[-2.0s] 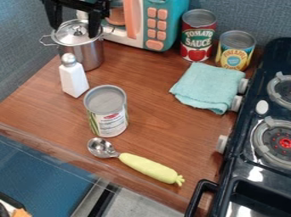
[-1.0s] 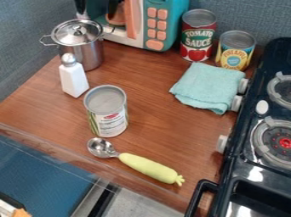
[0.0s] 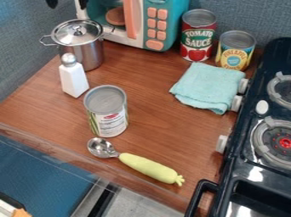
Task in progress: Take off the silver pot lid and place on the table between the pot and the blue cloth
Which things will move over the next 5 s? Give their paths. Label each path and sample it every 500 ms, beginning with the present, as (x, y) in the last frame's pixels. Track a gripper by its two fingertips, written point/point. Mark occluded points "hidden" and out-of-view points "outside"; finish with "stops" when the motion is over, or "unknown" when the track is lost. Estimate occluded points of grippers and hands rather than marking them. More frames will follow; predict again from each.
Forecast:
silver pot lid: (77, 32) (77, 32) (77, 32) (77, 32) (77, 32) (77, 32) (77, 32) (77, 32) (76, 31) (75, 29) (71, 20)
black robot gripper: (53, 8)/(83, 9) (54, 14)/(84, 16) (60, 24)/(89, 26) (61, 27)/(90, 29) (61, 27)/(90, 29) (61, 28)/(89, 30) (63, 31)/(88, 33) (66, 31)/(86, 33) (68, 31)/(83, 32) (68, 29)/(80, 30) (65, 21)/(76, 22)

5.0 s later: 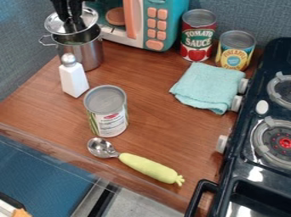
silver pot lid: (71, 20) (62, 17) (71, 30) (95, 35) (110, 42) (125, 55) (135, 66) (141, 73) (141, 78) stops
black robot gripper: (65, 21)/(76, 22) (55, 18)/(67, 19) (63, 30)/(75, 33) (88, 34)/(99, 37) (103, 41)/(114, 44) (119, 54)/(129, 58) (130, 66)/(140, 70) (136, 74)/(145, 77) (136, 79)/(145, 82) (125, 69)/(148, 78) (118, 49)/(145, 57)

